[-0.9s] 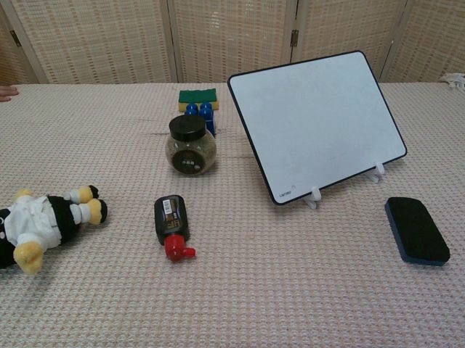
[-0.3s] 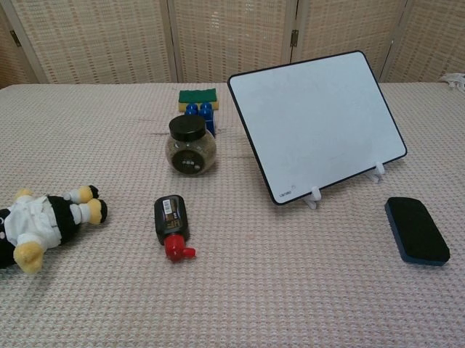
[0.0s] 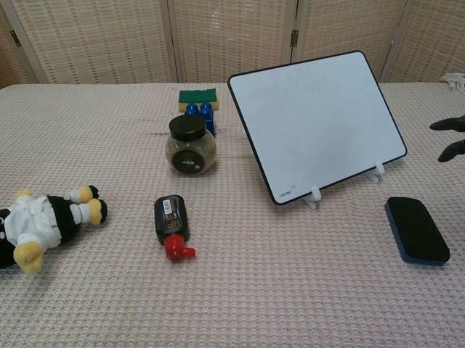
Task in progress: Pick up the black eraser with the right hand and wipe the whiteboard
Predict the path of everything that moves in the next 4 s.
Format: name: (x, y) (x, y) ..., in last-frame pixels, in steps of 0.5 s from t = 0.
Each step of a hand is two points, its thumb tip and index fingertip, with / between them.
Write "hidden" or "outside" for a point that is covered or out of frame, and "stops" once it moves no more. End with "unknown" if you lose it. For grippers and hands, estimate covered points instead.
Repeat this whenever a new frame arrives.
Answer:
black eraser with blue base: (416, 231) (416, 231) (416, 231) (416, 231) (419, 227) (404, 175) (365, 128) (342, 117) (339, 115)
right robot hand: (464, 197)/(440, 160) (460, 229)/(392, 199) (458, 243)/(389, 212) (454, 249)/(387, 217) (448, 242)/(392, 212) (425, 193)/(389, 155) (379, 146)/(359, 107) (353, 135)/(342, 90) (349, 136)/(342, 81)

